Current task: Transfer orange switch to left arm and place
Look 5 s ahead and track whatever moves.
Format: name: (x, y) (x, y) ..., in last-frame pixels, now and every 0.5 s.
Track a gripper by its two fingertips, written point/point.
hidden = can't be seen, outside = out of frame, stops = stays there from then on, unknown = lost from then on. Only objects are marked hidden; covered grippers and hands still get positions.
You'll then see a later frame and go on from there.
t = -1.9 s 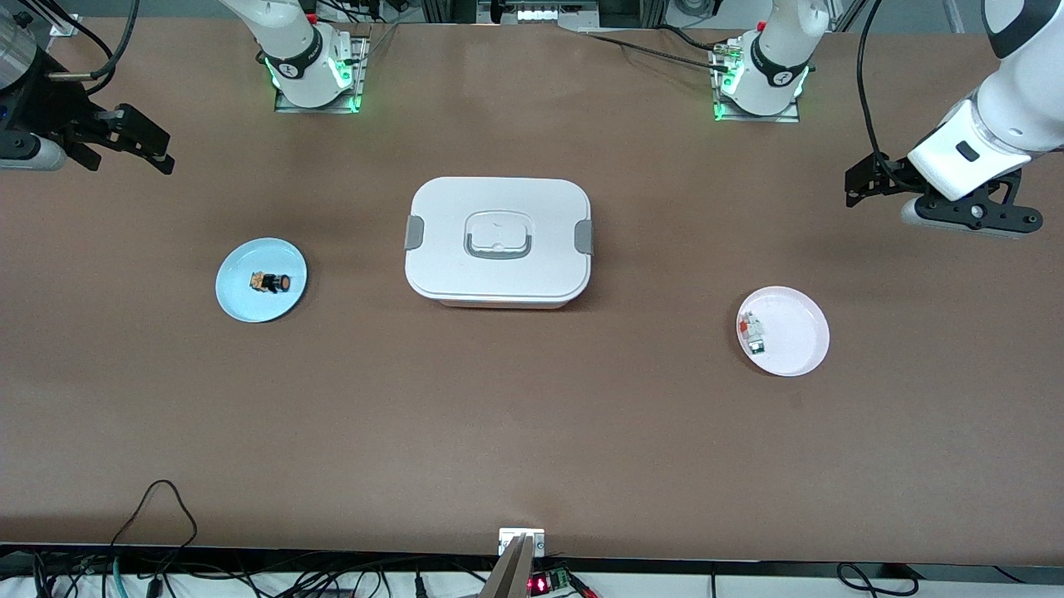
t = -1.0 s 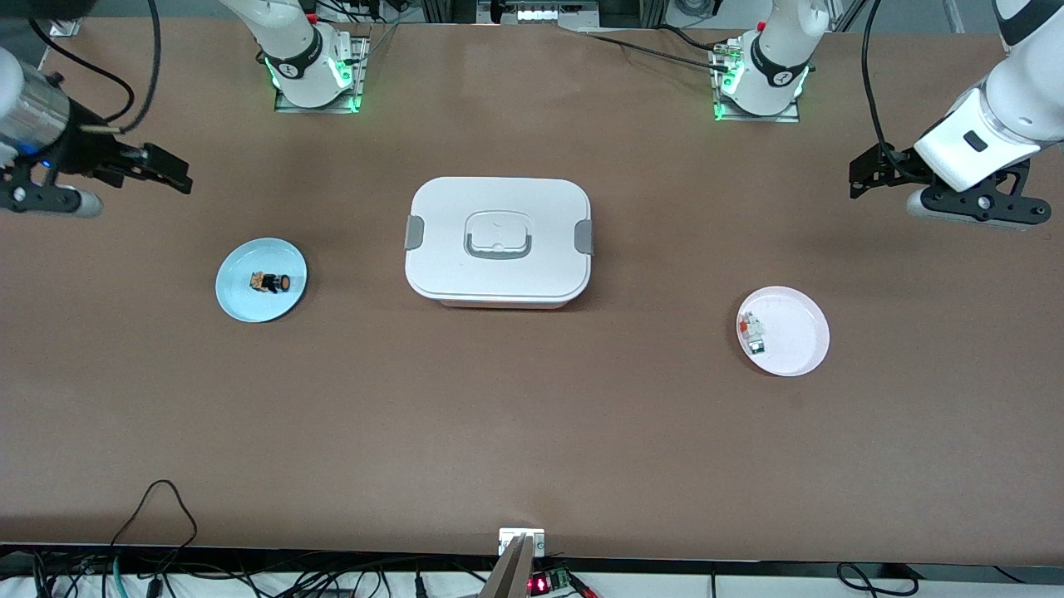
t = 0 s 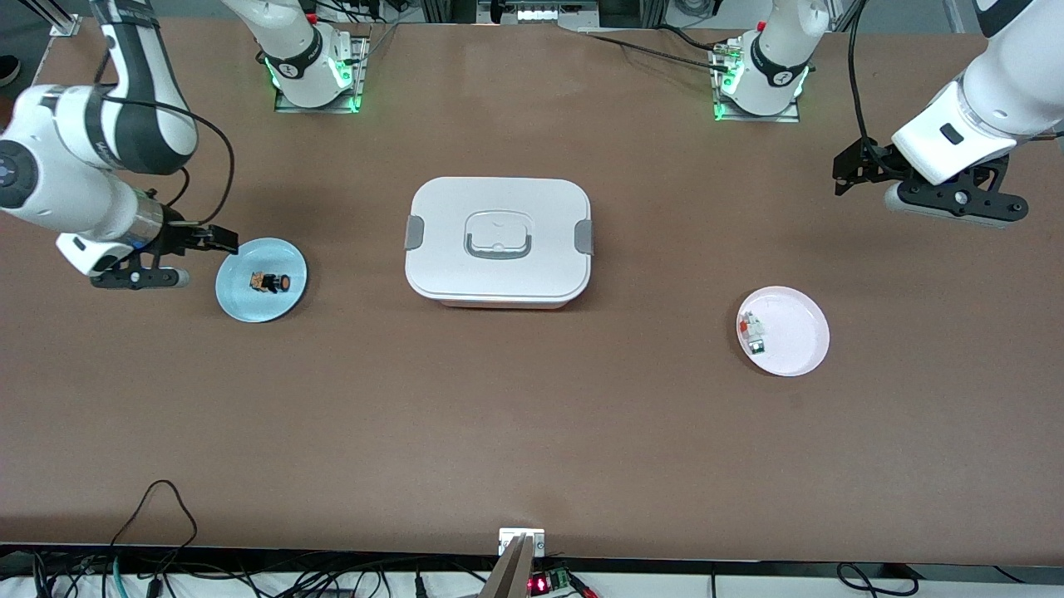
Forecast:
orange and black switch: (271, 282) (271, 282) (271, 282) (271, 282) (267, 284) (262, 285) (316, 265) (432, 222) (560, 175) (633, 152) (652, 153)
robot's left gripper: (839, 190)/(905, 201) (837, 189)/(903, 201) (838, 189)/(904, 201) (825, 186)/(890, 200) (826, 187)/(892, 200) (827, 187)/(893, 200) (831, 188)/(897, 200) (832, 188)/(898, 201) (789, 141)/(837, 159) (763, 139)/(778, 162) (749, 133)/(740, 155)
robot's right gripper: (183, 250)/(232, 249) (221, 267)/(265, 265) (242, 280)/(283, 278) (250, 282)/(288, 280) (251, 287)/(282, 281) (223, 294)/(259, 285) (277, 291)/(313, 271) (409, 247)/(440, 213) (555, 195)/(580, 150) (655, 164)/(682, 118) (665, 172)/(693, 128)

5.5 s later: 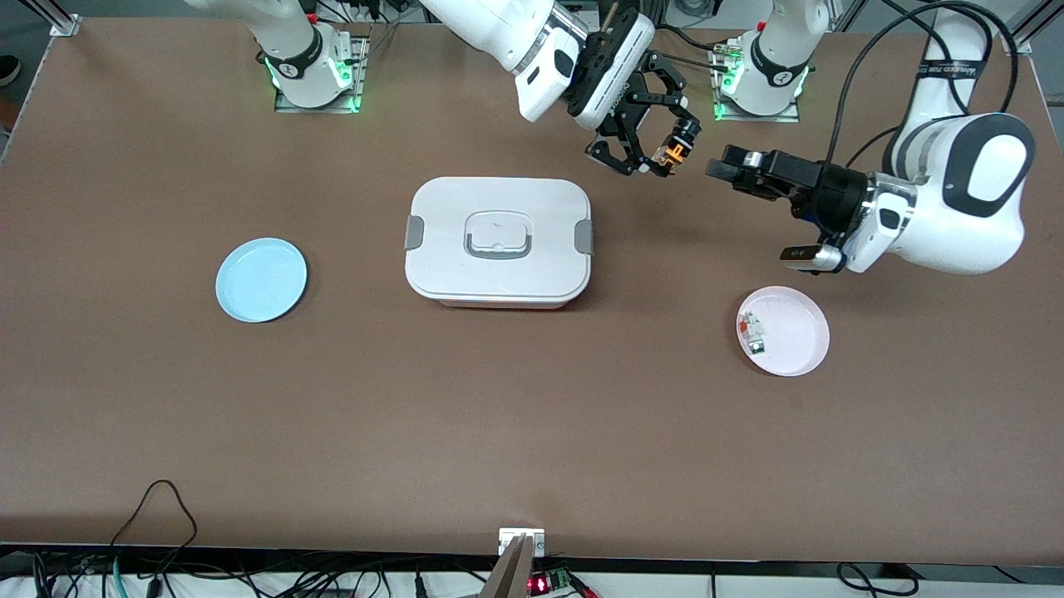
orange and black switch: (672, 154) (672, 154) (673, 153) (673, 153) (678, 153) (706, 184) (748, 232) (793, 278) (816, 299) hidden hidden
robot's left gripper: (722, 153)/(707, 165) (678, 148)/(668, 159) (668, 144)/(662, 151) (669, 143)/(664, 149) (671, 143)/(666, 150) (705, 168)/(705, 179) (735, 218)/(741, 233) (787, 262)/(795, 280) (814, 298)/(820, 318) (797, 300)/(799, 319) (787, 308)/(789, 328)
robot's right gripper: (665, 172)/(693, 128) (665, 173)/(693, 128) (666, 172)/(693, 128) (667, 171)/(695, 126) (658, 175)/(696, 116) (645, 189)/(685, 130) (531, 248)/(570, 197) (370, 301)/(413, 265) (236, 290)/(288, 268) (159, 226)/(220, 216) (130, 189)/(193, 185)

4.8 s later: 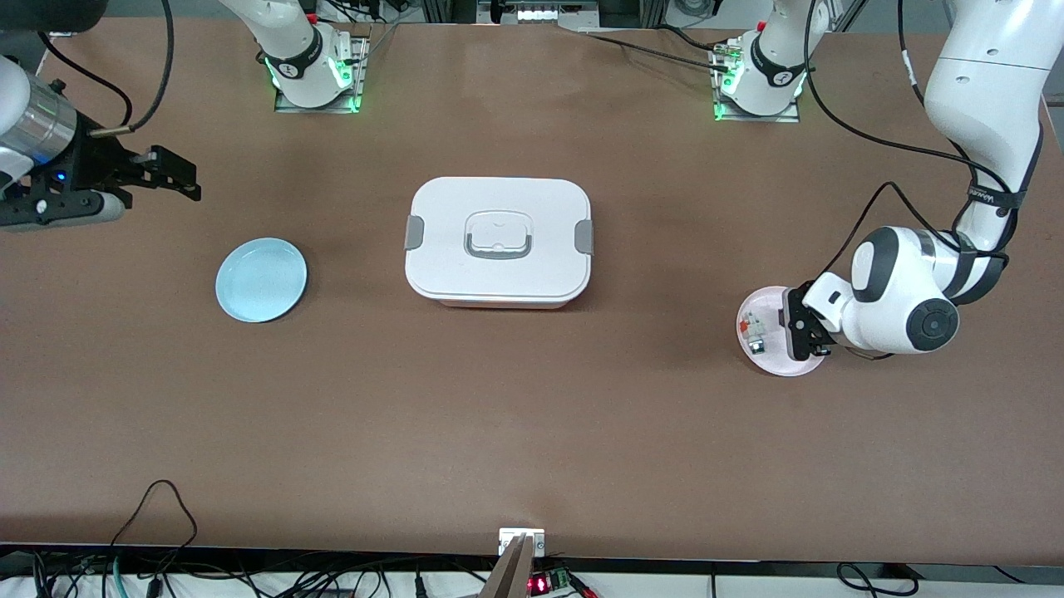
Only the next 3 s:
robot's left gripper: (790, 307)/(792, 326) (783, 314)/(785, 333) (788, 303)/(791, 345) (820, 268)/(836, 316) (850, 220)/(899, 260) (856, 222)/(923, 235) (854, 210)/(919, 216)
robot's right gripper: (133, 202)/(196, 195) (122, 176)/(188, 178) (109, 176)/(177, 179) stops

